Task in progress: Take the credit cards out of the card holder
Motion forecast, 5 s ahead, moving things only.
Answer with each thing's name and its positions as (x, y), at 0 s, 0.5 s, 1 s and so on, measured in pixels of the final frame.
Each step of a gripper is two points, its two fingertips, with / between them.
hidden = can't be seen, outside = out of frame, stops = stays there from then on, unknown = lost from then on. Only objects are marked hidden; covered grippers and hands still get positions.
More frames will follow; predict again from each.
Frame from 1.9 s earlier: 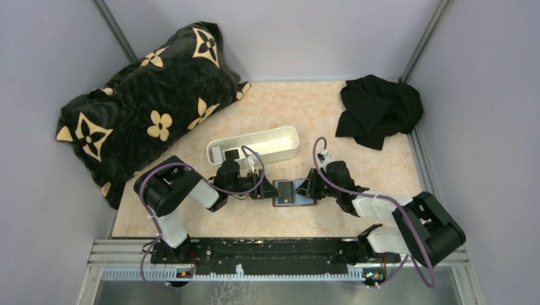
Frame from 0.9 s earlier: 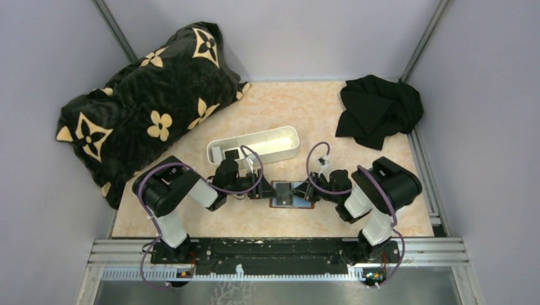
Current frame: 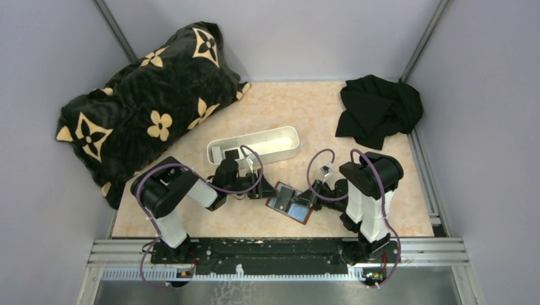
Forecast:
black credit card: (284, 199) (288, 199) (295, 190) (299, 183) (297, 181) (294, 181) (292, 176) (294, 163) (290, 150) (243, 138) (230, 140)
robot's left gripper: (276, 195)/(280, 194) (276, 194)/(280, 194) (275, 194)/(280, 193) (276, 190)/(281, 190) (284, 173)/(287, 178) (285, 179)/(289, 183) (291, 184)/(291, 184) (292, 183)/(292, 183) (253, 146)/(268, 148) (211, 150)/(232, 144) (197, 154)/(220, 147)
robot's right gripper: (291, 199)/(291, 199) (295, 197)/(295, 197) (301, 188)/(301, 188) (308, 177)/(308, 177) (300, 183)/(300, 183) (300, 177)/(300, 177) (299, 178)/(299, 178) (298, 176)/(298, 176) (297, 137)/(297, 137) (239, 132)/(239, 132) (223, 142)/(223, 142)

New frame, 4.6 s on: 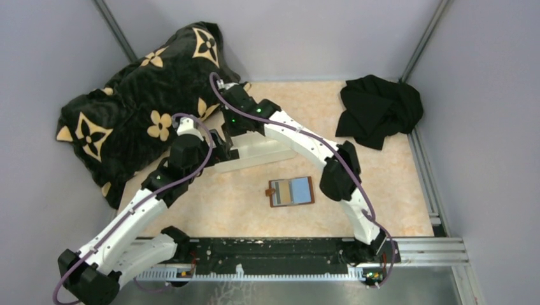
black credit card: (229, 135) (230, 142) (230, 149) (231, 152) hidden hidden hidden hidden hidden hidden hidden
robot's left gripper: (205, 151)/(227, 145) (196, 154)/(219, 148) (197, 157)/(220, 151) (199, 159)/(221, 153) (198, 160)/(221, 154) (198, 161)/(221, 155) stops
robot's right gripper: (227, 134)/(227, 134) (225, 142)/(225, 142) (231, 150)/(231, 150) (232, 153)/(232, 153) (230, 157)/(230, 157) (227, 156)/(227, 156) (225, 157)/(225, 157) (229, 157)/(229, 157) (225, 159)/(226, 159) stops

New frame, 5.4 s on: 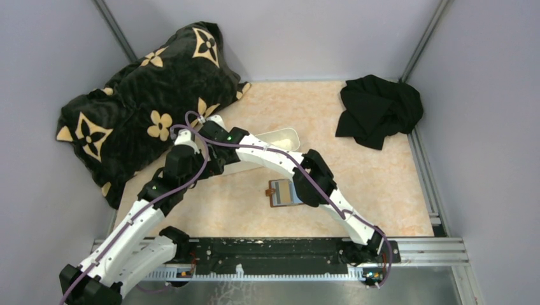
robot's left gripper: (201, 164)/(222, 160) (202, 165)/(222, 160) (206, 162)/(226, 158) (224, 159)/(240, 159) (265, 186)/(276, 190) (257, 181)/(266, 183) (252, 181)/(262, 182) stops
robot's right gripper: (221, 160)/(224, 159) (218, 161)/(221, 160) (228, 154)/(230, 154) (267, 140)/(280, 141) (293, 184)/(293, 184) (274, 195)/(282, 194) (279, 198)/(287, 197) (282, 198)/(282, 198) (274, 195)/(283, 192) stops

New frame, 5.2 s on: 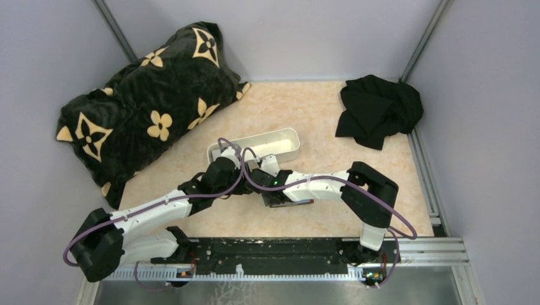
robot's left gripper: (249, 183)/(259, 183) (249, 183)/(259, 183) (249, 182)/(259, 183) (250, 182)/(260, 183) (250, 182)/(260, 183) (249, 183)/(259, 184) (249, 183)/(259, 184) (249, 183)/(259, 184) (264, 184)/(276, 188) (275, 188)/(286, 189) (282, 190)/(294, 190)
robot's right gripper: (272, 198)/(282, 194) (275, 196)/(275, 196) (276, 197)/(276, 197) (277, 193)/(284, 191) (271, 198)/(282, 195) (274, 198)/(282, 195) (277, 195)/(277, 195) (280, 196)/(280, 196) (297, 187)/(297, 187) stops

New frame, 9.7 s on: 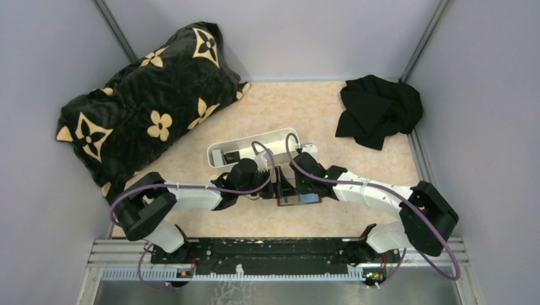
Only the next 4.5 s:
robot's left gripper: (284, 192)/(297, 191) (279, 196)/(293, 194) (276, 195)/(291, 194) (275, 197)/(290, 196) (276, 198)/(290, 197) (280, 196)/(289, 195) (284, 190)/(294, 190) (295, 189)/(304, 188) (290, 186)/(299, 186) (281, 189)/(291, 189)
robot's right gripper: (298, 187)/(302, 186) (299, 184)/(299, 184) (298, 191)/(298, 191) (295, 191)/(295, 191) (293, 192)/(293, 192) (293, 192)/(293, 192) (294, 193)/(294, 193) (303, 189)/(303, 189) (306, 191)/(306, 191) (311, 194)/(311, 194)

